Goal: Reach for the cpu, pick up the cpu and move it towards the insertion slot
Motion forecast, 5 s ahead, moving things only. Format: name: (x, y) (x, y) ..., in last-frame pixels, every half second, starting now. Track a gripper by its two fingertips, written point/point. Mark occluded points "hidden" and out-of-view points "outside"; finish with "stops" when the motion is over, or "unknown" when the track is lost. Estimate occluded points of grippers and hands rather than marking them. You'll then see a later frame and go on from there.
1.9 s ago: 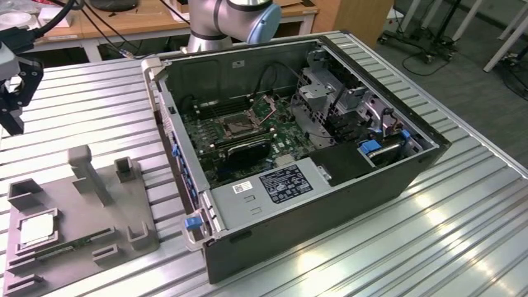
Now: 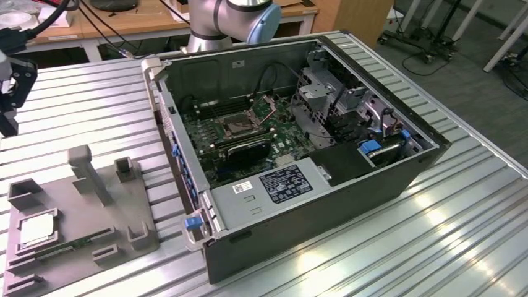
gripper: (16, 131)/(15, 131) (14, 131)/(14, 131) (13, 132)/(12, 132) (12, 132)/(11, 132) (10, 133)/(10, 133) (8, 133)/(8, 133) (6, 134)/(5, 134) (4, 135)/(3, 135) outside stops

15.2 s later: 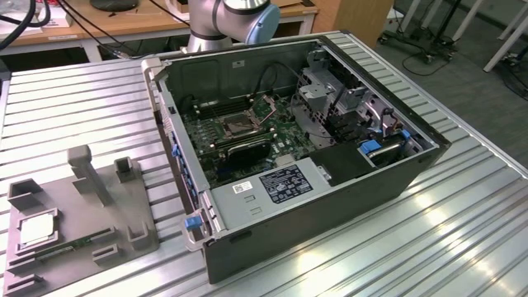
gripper: outside outside outside outside outside outside outside outside (2, 174)/outside (8, 176)/outside (16, 180)/outside

